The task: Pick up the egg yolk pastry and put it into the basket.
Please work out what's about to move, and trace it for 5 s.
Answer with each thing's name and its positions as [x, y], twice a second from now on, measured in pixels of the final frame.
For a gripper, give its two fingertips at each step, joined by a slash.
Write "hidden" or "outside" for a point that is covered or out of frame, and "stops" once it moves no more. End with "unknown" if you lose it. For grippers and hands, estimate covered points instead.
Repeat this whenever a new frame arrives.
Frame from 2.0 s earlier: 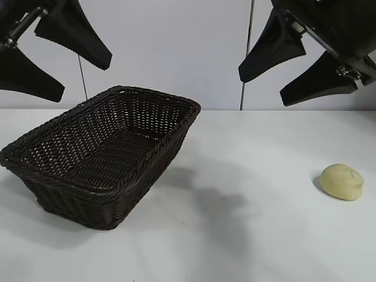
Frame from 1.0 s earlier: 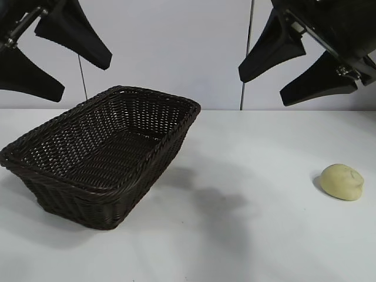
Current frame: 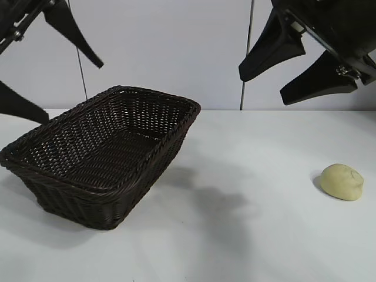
dark brown wicker basket: [103, 156] [103, 156] [103, 156] [103, 156] [103, 156] [103, 156] [104, 156] [120, 159] [128, 145] [153, 128] [157, 129]
left gripper: [102, 65]/[47, 119] [55, 112]/[0, 162] [55, 116]/[0, 166] [55, 122]/[1, 172] [61, 137]/[7, 189] [76, 170]/[25, 218] [65, 186]/[43, 212] [61, 190]/[53, 202] [65, 158]/[57, 171] [81, 132]/[71, 144] [81, 129]/[69, 136]

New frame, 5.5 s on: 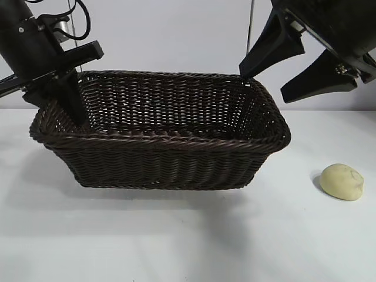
dark brown wicker basket: [160, 130] [161, 141] [162, 154] [163, 167] stops
left gripper: [82, 125]/[67, 129] [89, 132]/[68, 137] [100, 138]/[65, 145] [110, 144]/[62, 152] [105, 123]/[54, 140] [89, 93]/[37, 104] [41, 98]/[3, 101] [2, 95]/[0, 99] outside outside outside

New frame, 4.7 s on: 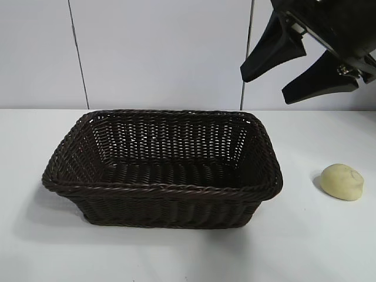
pale yellow egg yolk pastry: [342, 182] [342, 182] [342, 182] [342, 182] [342, 182] [342, 182] [342, 182] [342, 182] [342, 182] [345, 179] [351, 145]
right gripper: [243, 76]/[284, 99] [243, 76]/[285, 98] [244, 76]/[285, 97] [244, 75]/[286, 97] [278, 65]/[323, 86] [328, 76]/[368, 94] [338, 113]/[375, 129] [333, 152]/[375, 164] [330, 177]/[372, 186] [339, 179]/[365, 183] [350, 146]/[366, 144]

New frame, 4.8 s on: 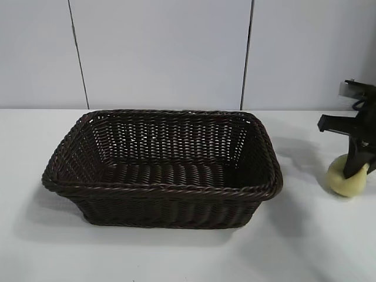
pale yellow egg yolk pastry: [347, 176] [354, 112] [310, 85] [217, 69] [181, 75] [175, 125] [171, 173] stops
right gripper: [347, 176]/[363, 175] [354, 113]/[369, 111] [308, 86]/[326, 82] [215, 71]/[233, 68] [178, 78]/[196, 76] [174, 128]/[190, 125] [155, 143]/[193, 153] [137, 127]/[190, 141] [165, 101]/[217, 108] [228, 97]/[280, 97] [313, 92]/[362, 90]

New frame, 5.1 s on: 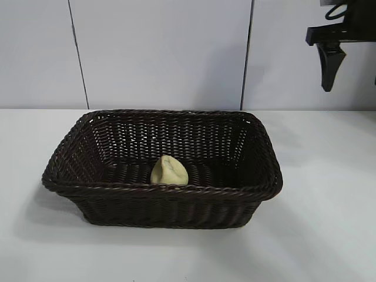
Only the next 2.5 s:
right gripper: [327, 91]/[375, 89] [344, 98]/[375, 97] outside outside outside outside

